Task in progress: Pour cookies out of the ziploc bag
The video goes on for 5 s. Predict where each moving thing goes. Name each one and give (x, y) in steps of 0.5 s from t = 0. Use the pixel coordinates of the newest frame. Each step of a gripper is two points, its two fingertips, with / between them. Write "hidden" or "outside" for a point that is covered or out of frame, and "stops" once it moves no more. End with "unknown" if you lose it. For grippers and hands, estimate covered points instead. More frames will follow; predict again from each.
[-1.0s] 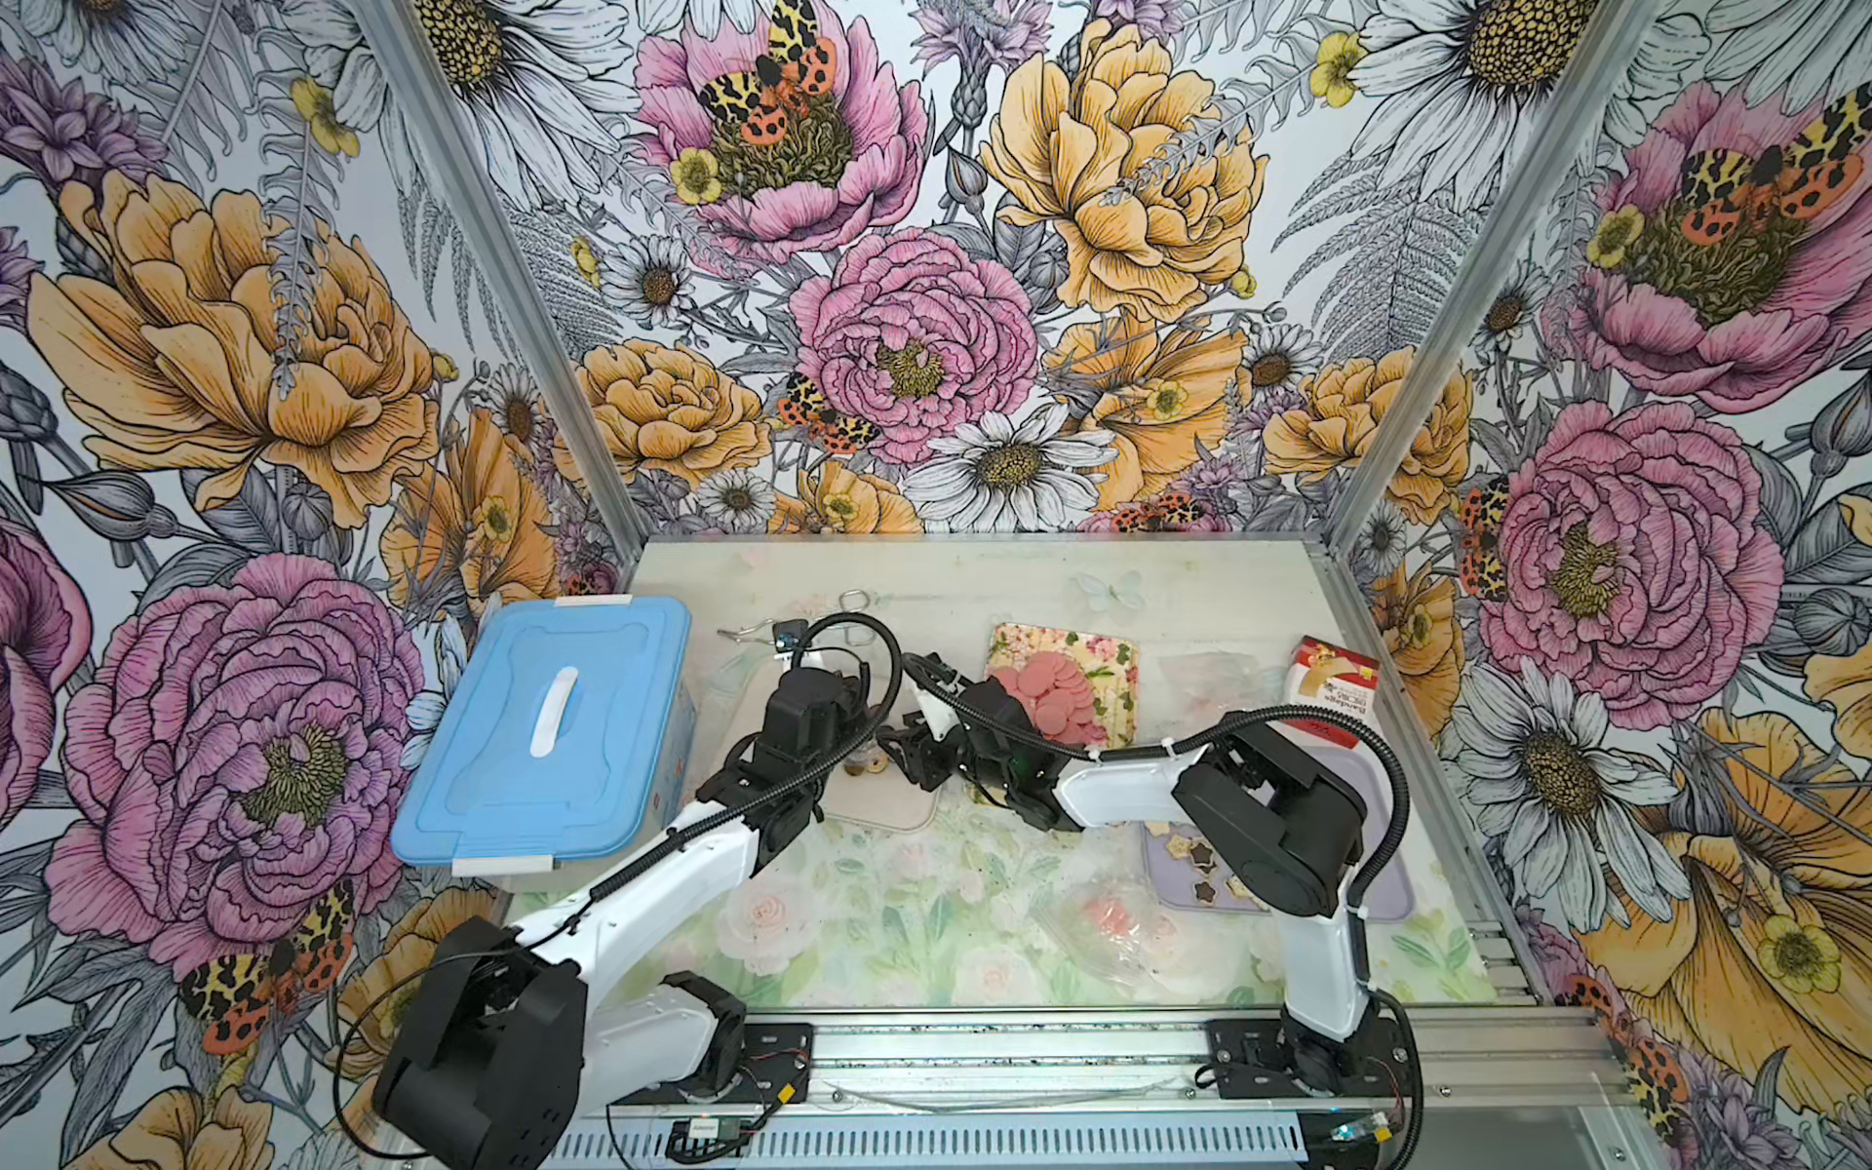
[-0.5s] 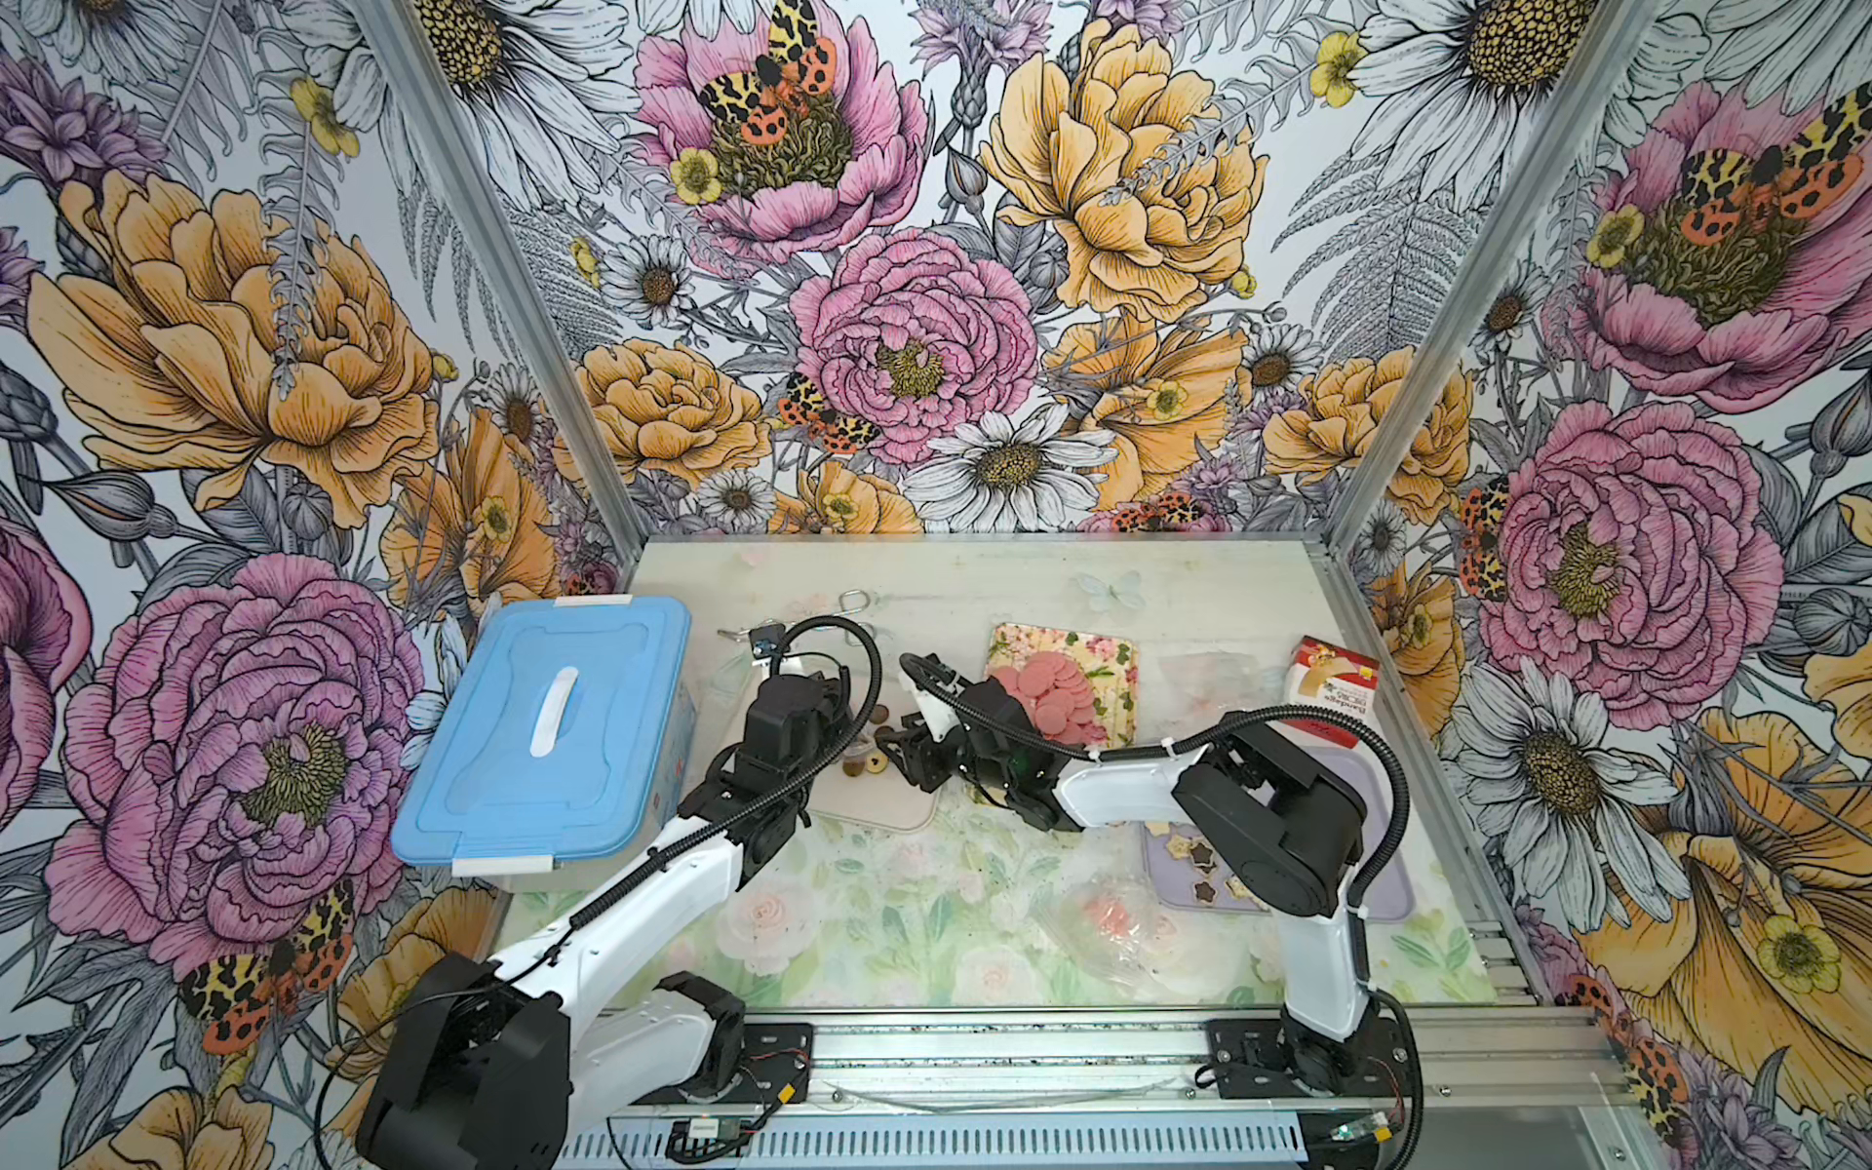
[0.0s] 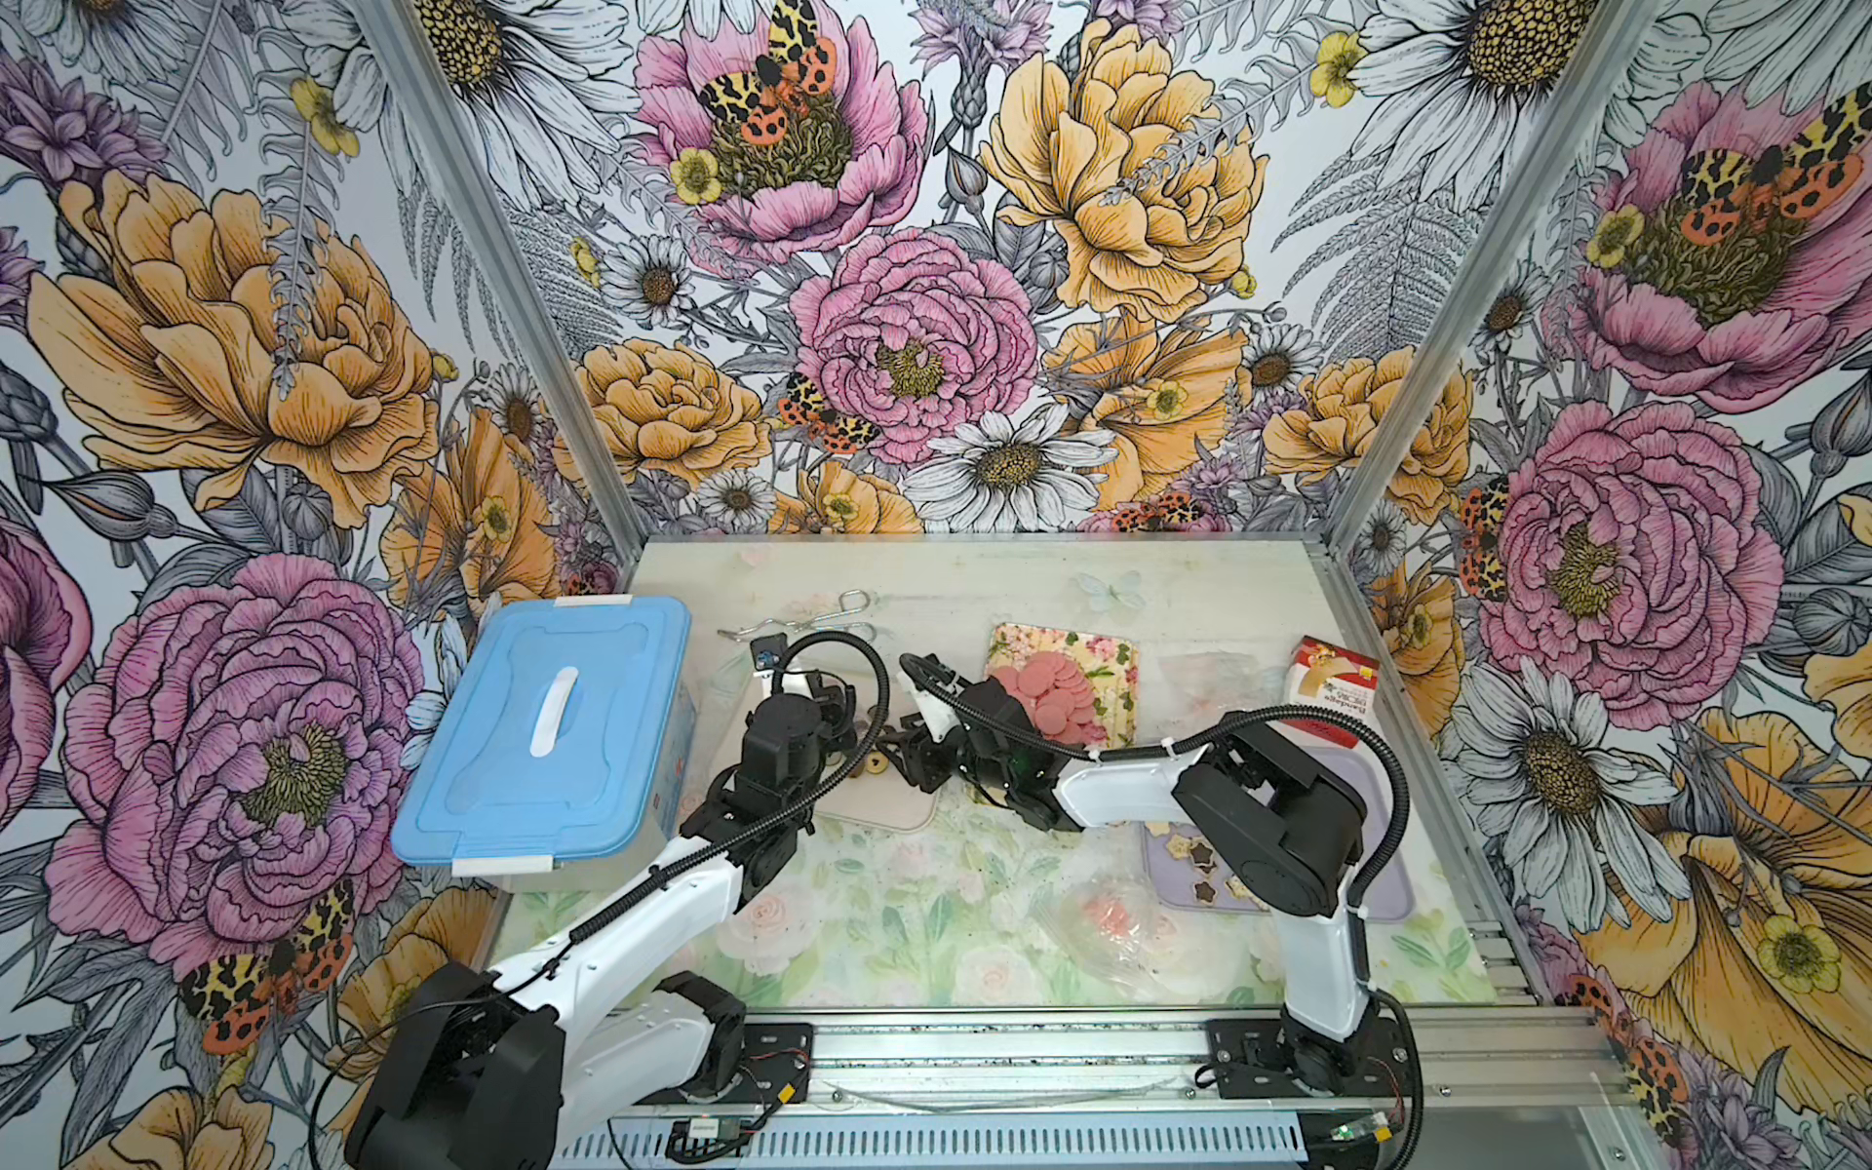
clear ziploc bag: (857, 734) (851, 731) (851, 731) (860, 734) (855, 741) (844, 763) (875, 811) (913, 862) (973, 902) (1032, 914) (1033, 914)
robot's left gripper: (817, 675)/(817, 675) (797, 671)/(798, 670) (793, 672)/(794, 672) (819, 671)/(820, 671) (807, 667)/(808, 667) (840, 676)/(841, 676) (915, 701)/(916, 702) (920, 842)/(921, 843) (962, 891)/(963, 892) (1047, 904)/(1048, 905) (1017, 911)/(1024, 918)
robot's right gripper: (878, 738)/(904, 719) (878, 739)/(904, 720) (877, 740)/(903, 721) (877, 741)/(902, 722) (878, 740)/(904, 721) (911, 716)/(963, 679) (1040, 718)/(1096, 687) (1063, 715)/(1119, 684) stops

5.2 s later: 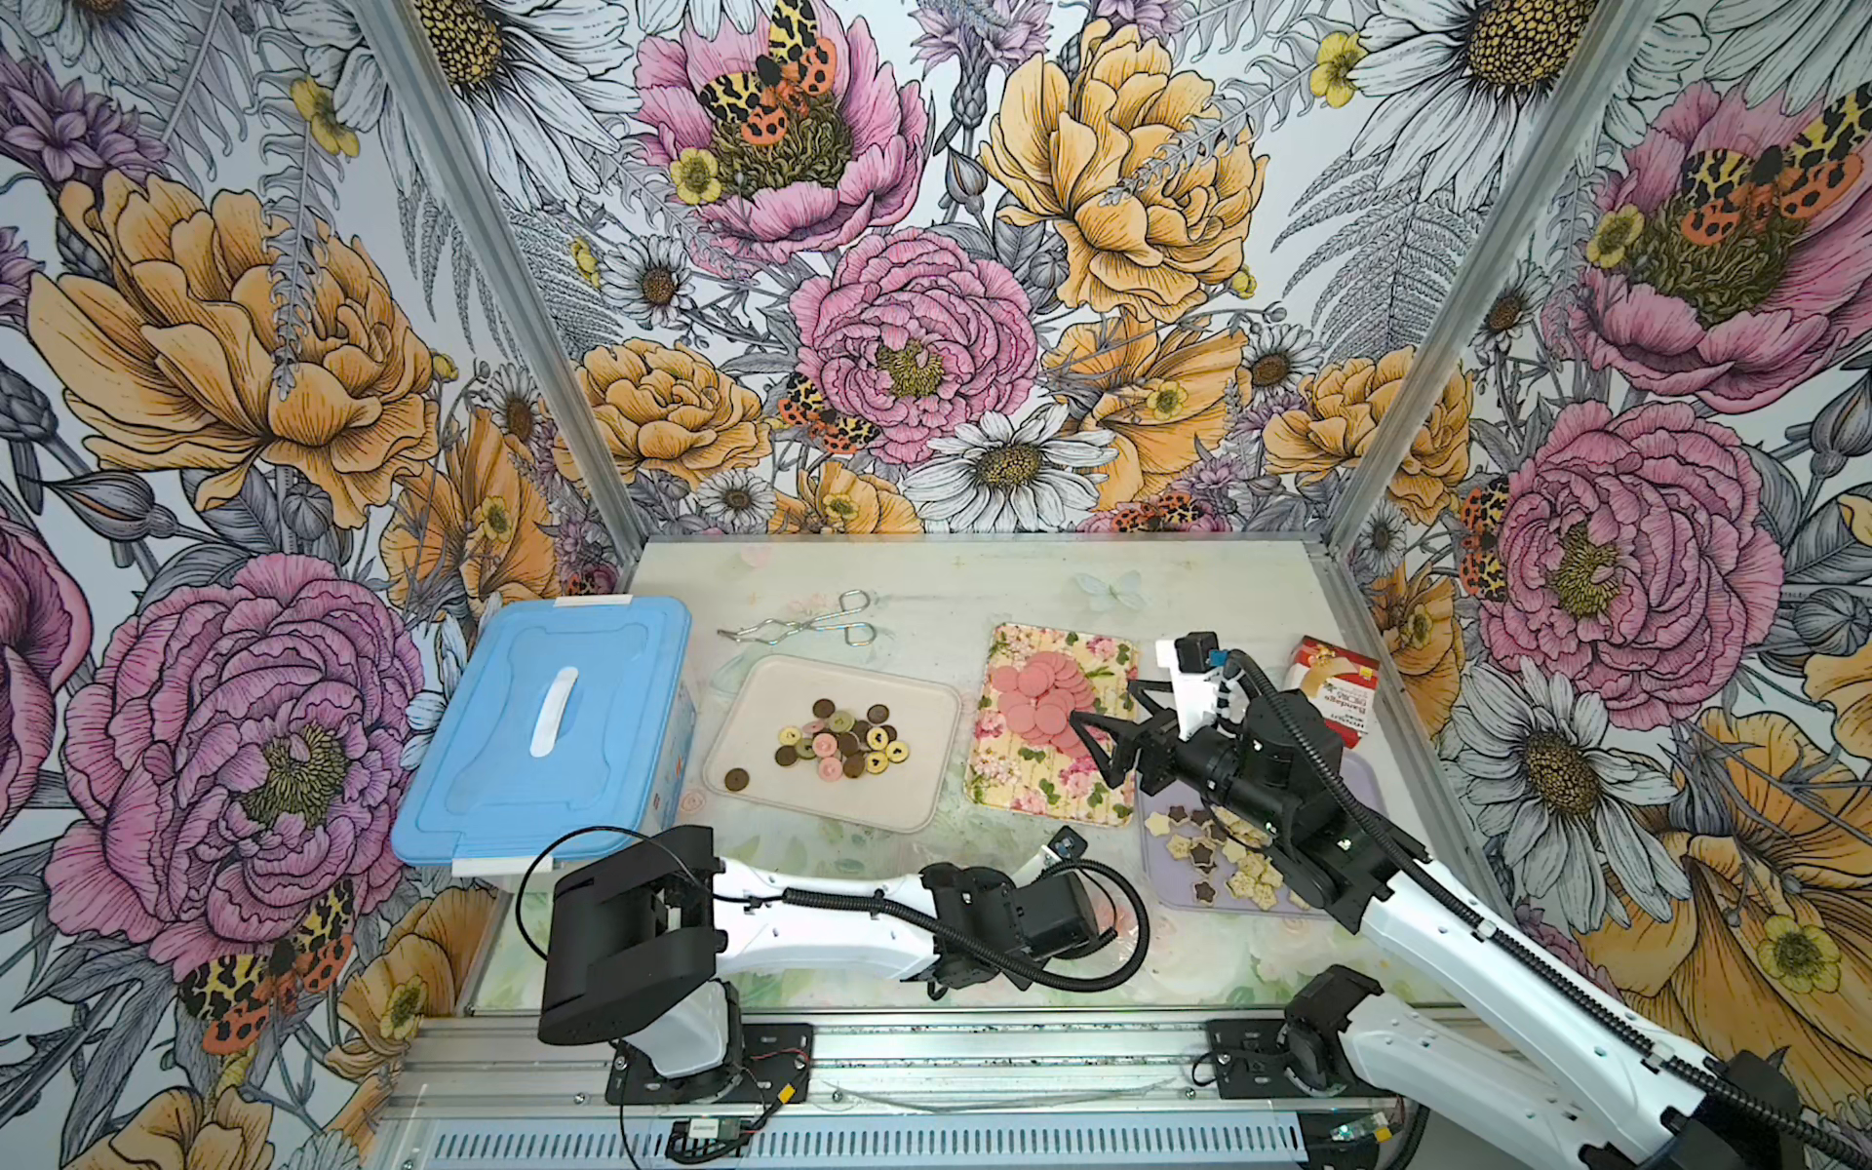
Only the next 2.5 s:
clear ziploc bag: (1024, 913) (987, 905) (958, 894) stops
robot's left gripper: (1013, 904)/(1038, 928) (970, 822)/(1045, 876) (676, 742)/(762, 710) (666, 672)/(740, 645) (682, 694)/(755, 678) (690, 691)/(763, 679)
robot's right gripper: (1075, 714)/(1132, 686) (1074, 715)/(1130, 686) (1079, 710)/(1138, 684) (1294, 682)/(1383, 707) (1234, 691)/(1320, 706) (1247, 687)/(1328, 705)

